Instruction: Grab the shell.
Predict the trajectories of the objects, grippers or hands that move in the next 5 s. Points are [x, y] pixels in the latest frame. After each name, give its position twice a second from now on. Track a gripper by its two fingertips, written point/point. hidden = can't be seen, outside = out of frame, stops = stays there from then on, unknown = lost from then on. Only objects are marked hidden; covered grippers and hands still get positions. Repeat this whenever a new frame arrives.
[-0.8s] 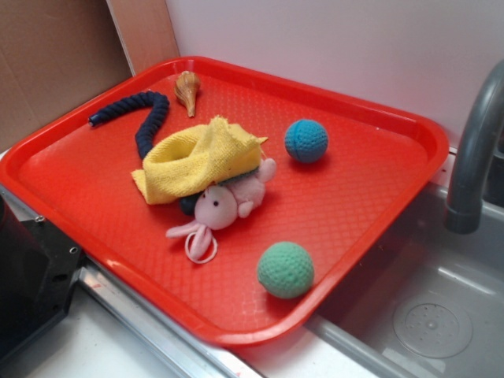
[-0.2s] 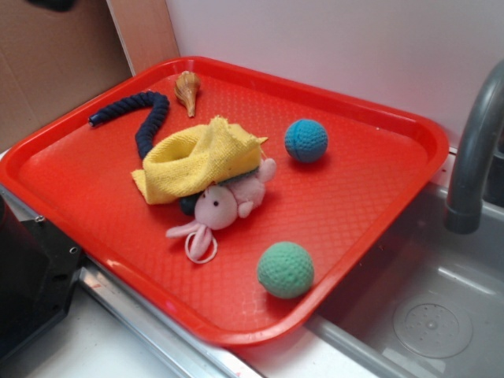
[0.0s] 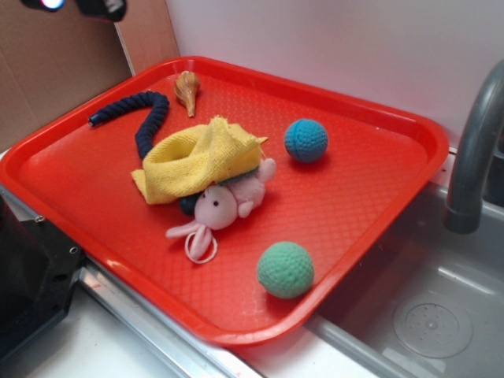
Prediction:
navy blue rope: [149, 128] [149, 128] [149, 128] [149, 128] [149, 128] [148, 130] [143, 137] [136, 146] stops
robot's right gripper: [62, 9]/[112, 16] [131, 54]/[180, 57] [125, 54]/[175, 57] [133, 75]/[182, 74] [159, 83]/[206, 84] [169, 89]/[214, 92] [167, 102]/[199, 104] [150, 77]/[163, 78] [138, 19]/[154, 20] [150, 58]/[187, 64] [169, 80]/[210, 87]

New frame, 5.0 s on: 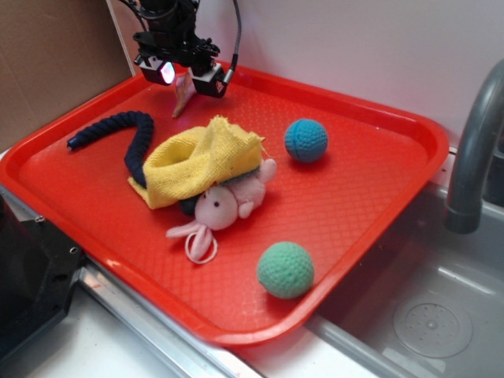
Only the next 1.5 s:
tan spiral seashell: [187, 89] [160, 65] [132, 40] [110, 20]
robot's right gripper: [169, 80]/[210, 87] [189, 83]/[226, 90] [168, 66]/[197, 71] [123, 3]/[155, 1]

